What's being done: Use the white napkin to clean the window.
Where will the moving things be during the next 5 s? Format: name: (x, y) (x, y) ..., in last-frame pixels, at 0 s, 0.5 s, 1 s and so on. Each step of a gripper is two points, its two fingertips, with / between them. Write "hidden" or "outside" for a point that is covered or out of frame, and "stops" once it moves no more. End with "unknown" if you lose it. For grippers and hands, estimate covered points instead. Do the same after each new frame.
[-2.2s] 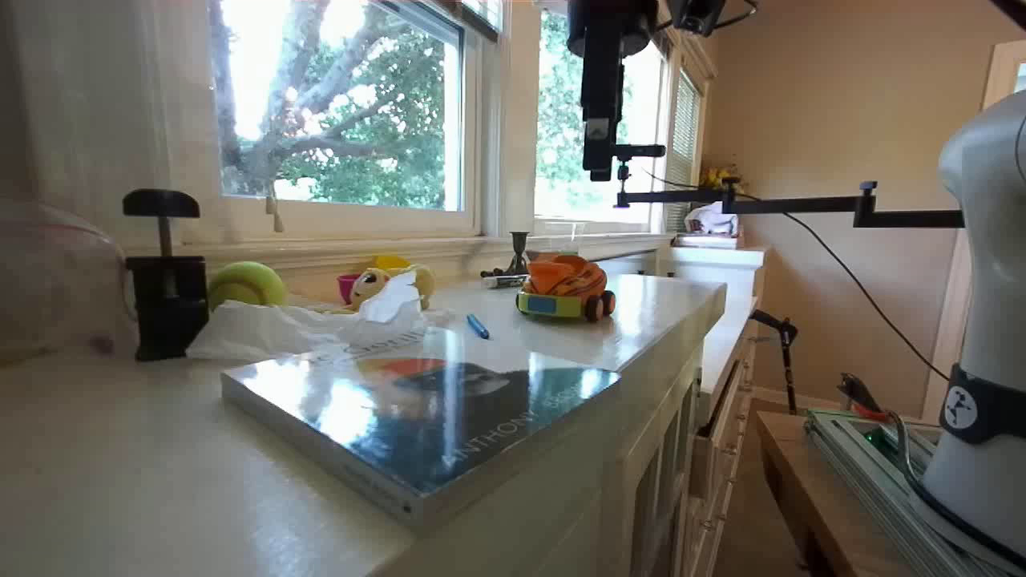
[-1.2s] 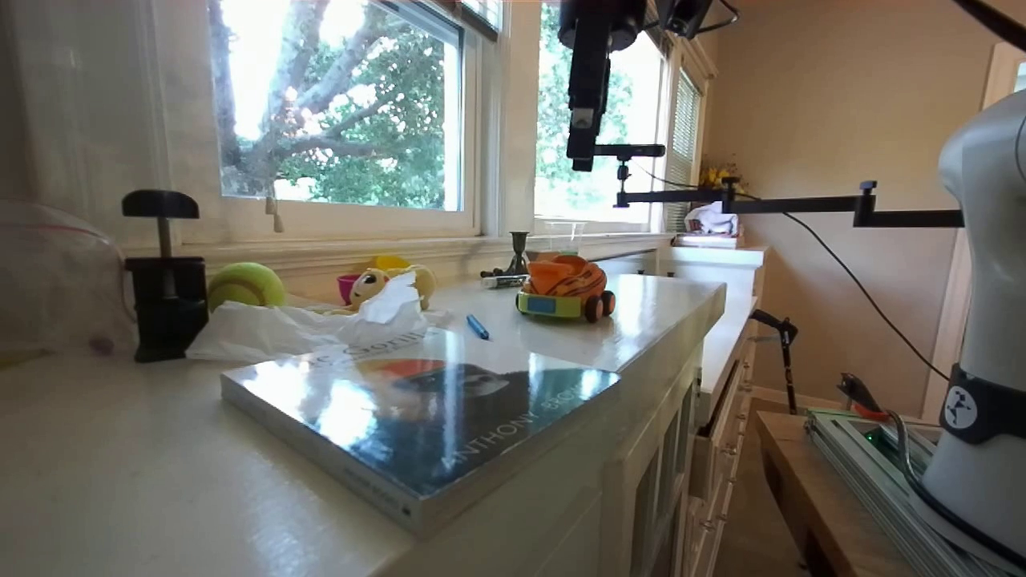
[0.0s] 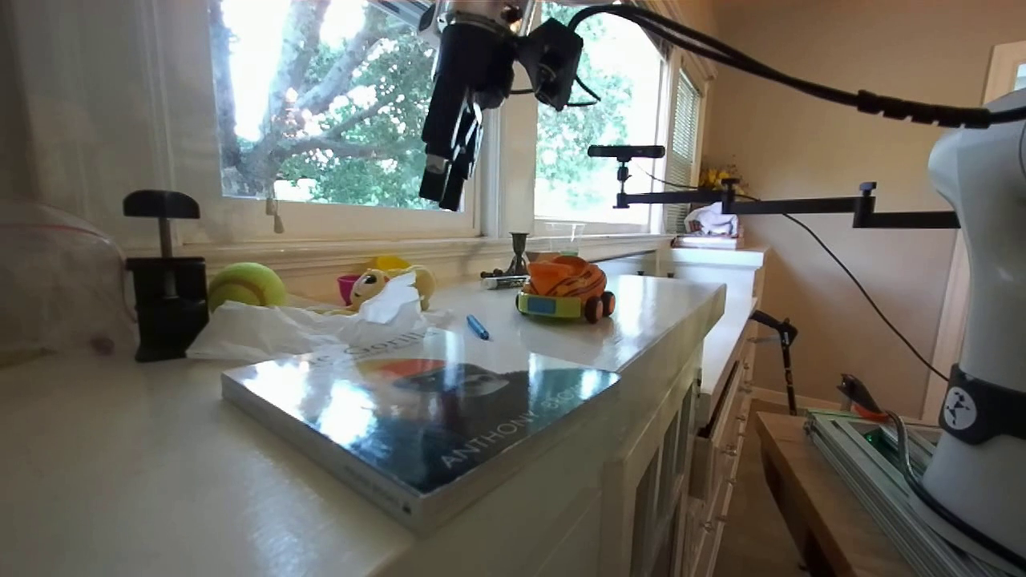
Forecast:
white napkin: (317, 325) (317, 325) (317, 325) (317, 325) (317, 325) (317, 325) (317, 326) (314, 326) (309, 325) (280, 293) (290, 242)
gripper: (449, 211)/(433, 204) (427, 222)/(409, 216) (425, 227)/(398, 221) (412, 253)/(371, 248) (402, 278)/(348, 276) (387, 304)/(324, 306) (367, 319)/(302, 321) (344, 332)/(315, 334) (320, 332)/(319, 332) (281, 286)/(280, 286) (264, 201)/(263, 201)

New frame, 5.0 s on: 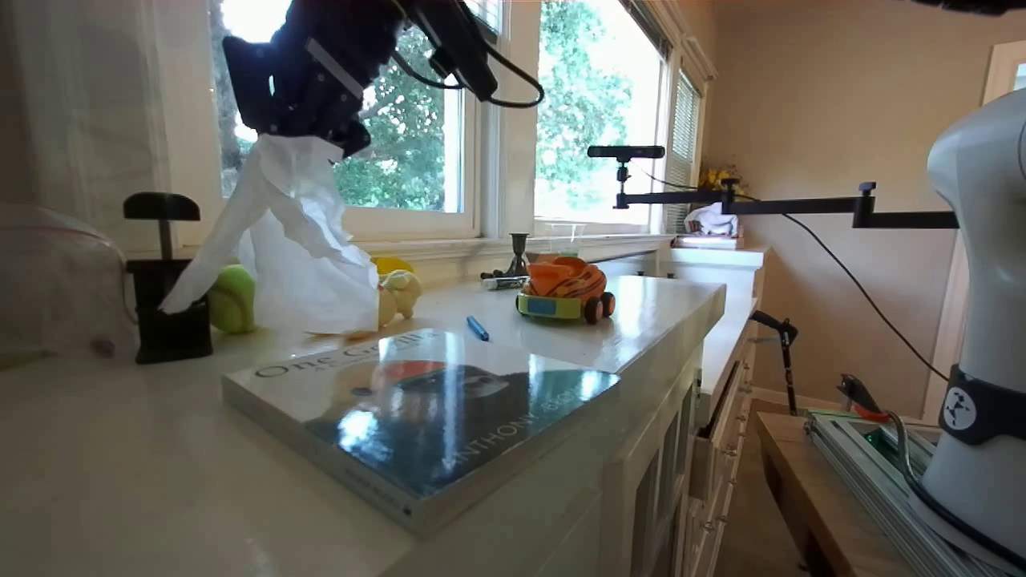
white napkin: (290, 242) (311, 204) (345, 186) (374, 161) (396, 161) (394, 163) (395, 163) (397, 161) (404, 147) (414, 114) (425, 81)
gripper: (264, 201)/(263, 201) (290, 164)/(290, 164) (340, 133)/(339, 133) (381, 119)/(381, 119) (395, 122)/(395, 122) (395, 122)/(395, 122) (395, 122)/(395, 122) (395, 122)/(395, 122) (399, 107)/(398, 108) (399, 81)/(398, 81) (421, 42)/(421, 43)

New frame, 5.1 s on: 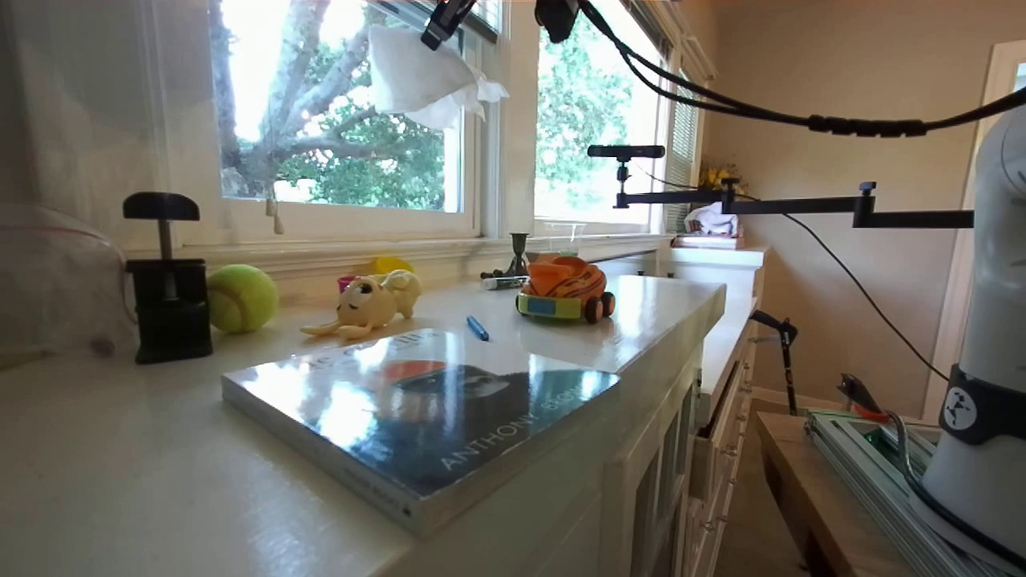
white napkin: (426, 77) (448, 71) (456, 68) (454, 66) (443, 64) (436, 65) (431, 65) (428, 63) (423, 64) stops
gripper: (424, 39)/(424, 40) (449, 36)/(449, 36) (453, 32)/(452, 32) (450, 33)/(450, 34) (437, 36)/(437, 37) (429, 38)/(428, 38) (427, 38)/(427, 38) (425, 32)/(424, 33) (420, 35)/(420, 36) (412, 35)/(412, 36) (412, 37)/(412, 37)

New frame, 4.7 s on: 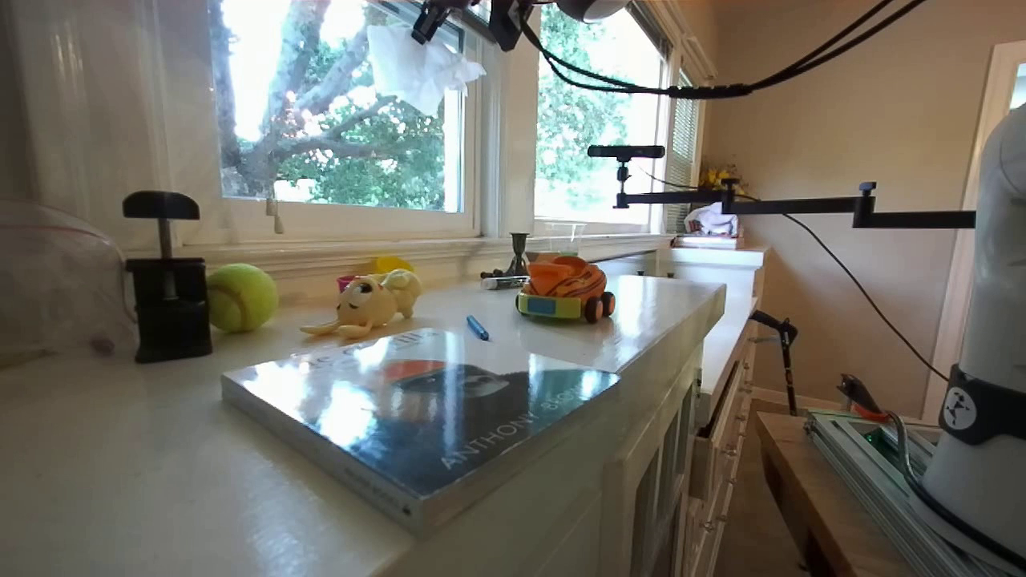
white napkin: (417, 66) (417, 55) (415, 35) (409, 33) (416, 32) (433, 33) (456, 35) (472, 37) (477, 42) (461, 47) (446, 51)
gripper: (412, 35)/(412, 36) (413, 33)/(412, 34) outside (393, 1)/(393, 1) (397, 1)/(396, 1) (423, 10)/(423, 10) (442, 13)/(442, 13) (465, 13)/(465, 13) (473, 24)/(473, 24) (473, 33)/(473, 33) (438, 30)/(438, 30)

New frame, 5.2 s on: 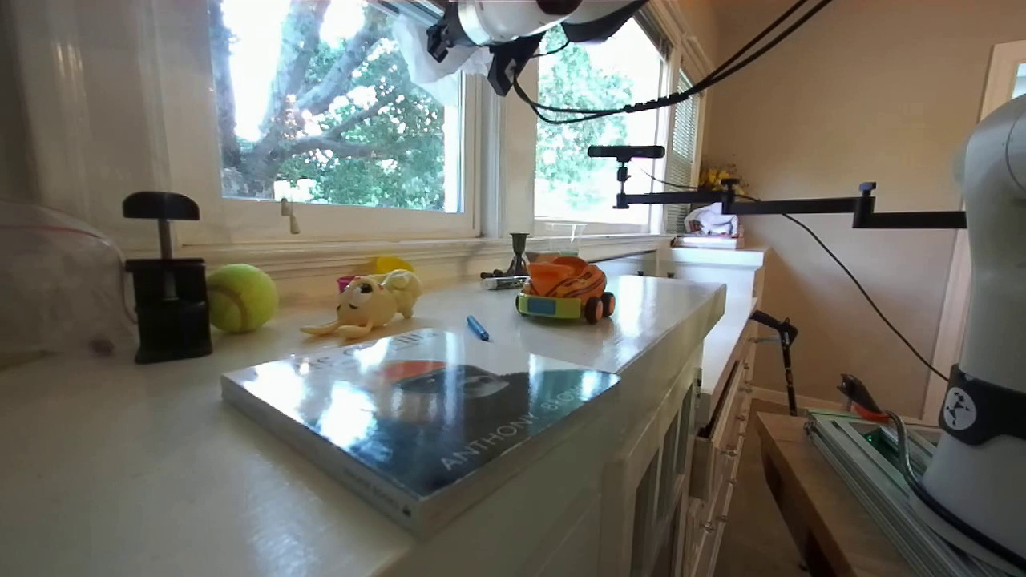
white napkin: (439, 53) (430, 56) (423, 60) (412, 67) (401, 75) (390, 85) (388, 93) (389, 100) (390, 107) (388, 56) (386, 2)
gripper: (425, 33)/(424, 34) (411, 38)/(410, 38) (406, 42)/(406, 43) (395, 48)/(395, 48) (384, 58)/(384, 58) (375, 69)/(375, 69) (373, 77)/(373, 78) (373, 85)/(373, 85) (373, 86)/(373, 86) (375, 24)/(375, 25) outside

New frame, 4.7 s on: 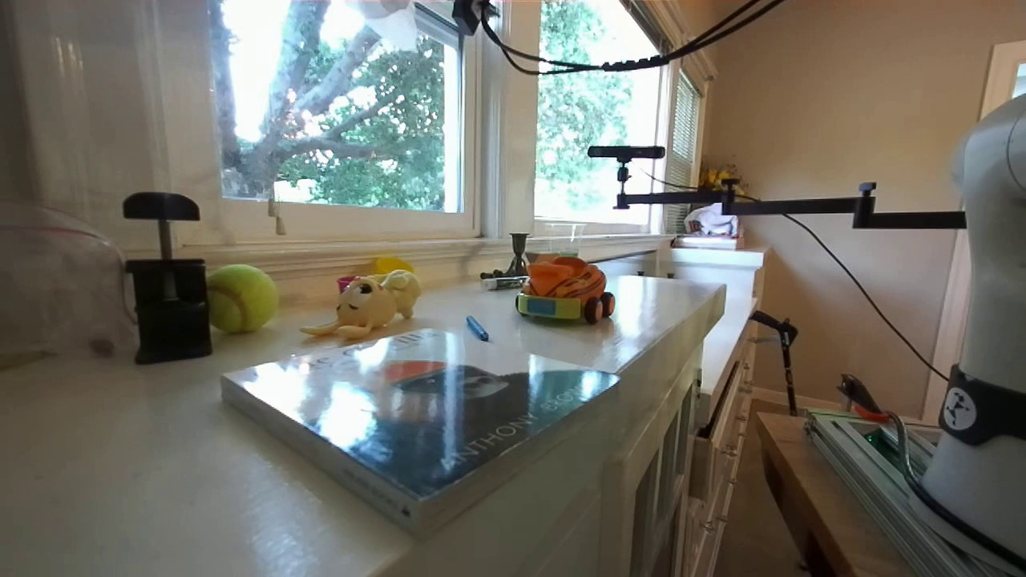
white napkin: (386, 3) (385, 2) (386, 2) (386, 3) (370, 45) (353, 90) (339, 93) (329, 60) (340, 39) (378, 63) (400, 95)
gripper: outside outside outside outside (347, 52)/(347, 53) (340, 81)/(340, 82) (327, 80)/(327, 81) (309, 38)/(309, 39) outside (390, 38)/(389, 39) (405, 73)/(405, 74)

